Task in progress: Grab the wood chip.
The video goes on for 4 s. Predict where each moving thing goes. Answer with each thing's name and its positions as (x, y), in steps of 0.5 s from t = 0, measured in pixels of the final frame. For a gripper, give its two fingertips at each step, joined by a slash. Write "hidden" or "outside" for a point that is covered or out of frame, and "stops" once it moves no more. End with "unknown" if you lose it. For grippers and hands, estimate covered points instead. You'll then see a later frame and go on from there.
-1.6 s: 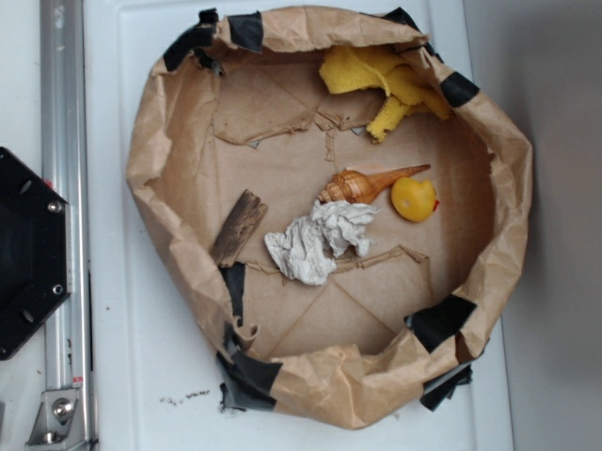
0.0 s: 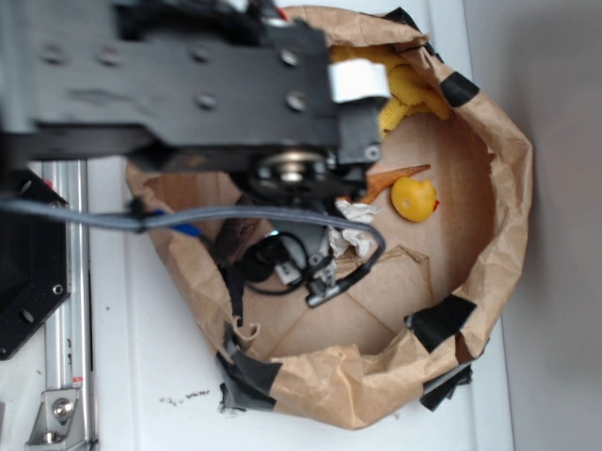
crumpled white paper: (321, 241) (321, 241) (321, 241) (321, 241) (322, 241) (326, 242) (327, 241) (334, 238) (357, 231)
orange spiral seashell: (365, 185) (365, 185) (365, 185) (365, 185) (365, 186) (366, 187) (367, 186) (370, 184) (380, 179)
black robot gripper: (248, 191)/(303, 234) (258, 195)/(313, 236) (239, 206)/(293, 246) (199, 224)/(253, 266) (207, 212)/(263, 257) (230, 208)/(284, 249) (244, 217)/(286, 247) (264, 216)/(283, 230) (271, 185)/(289, 197)

